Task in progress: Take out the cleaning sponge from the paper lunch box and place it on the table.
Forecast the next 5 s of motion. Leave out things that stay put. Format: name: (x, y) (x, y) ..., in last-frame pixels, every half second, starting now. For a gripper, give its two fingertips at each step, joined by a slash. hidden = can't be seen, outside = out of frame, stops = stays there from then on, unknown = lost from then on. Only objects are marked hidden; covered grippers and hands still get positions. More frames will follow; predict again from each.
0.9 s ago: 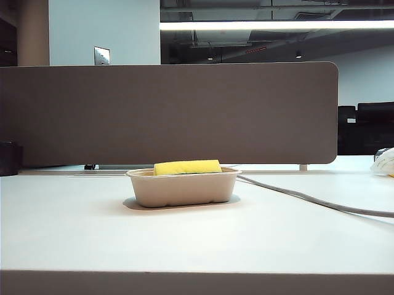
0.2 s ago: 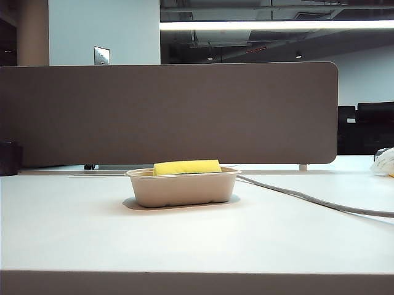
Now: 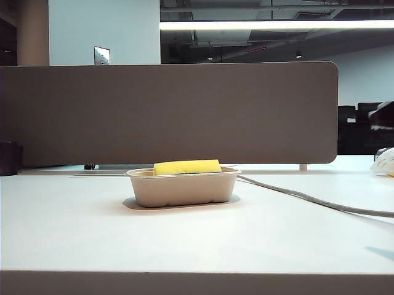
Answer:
yellow and green sponge: (188, 173) (188, 173) (188, 173) (186, 173) (183, 168) (159, 144) (101, 134) (83, 192) (88, 206) stops
robot's left gripper: outside outside (161, 66)/(182, 40) (170, 177)/(196, 162) (177, 176)/(179, 175) (188, 107)/(190, 105) (74, 121)/(77, 122) (81, 178)/(94, 178) (74, 164)/(105, 163) (95, 12)/(97, 10) outside
robot's right gripper: (383, 116)/(383, 116) (379, 122)/(379, 122) (379, 122)/(379, 122) (379, 122)/(379, 122) (379, 122)/(379, 122) (379, 122)/(379, 122) (379, 122)/(379, 122) (379, 122)/(379, 122) (379, 122)/(379, 122) outside outside

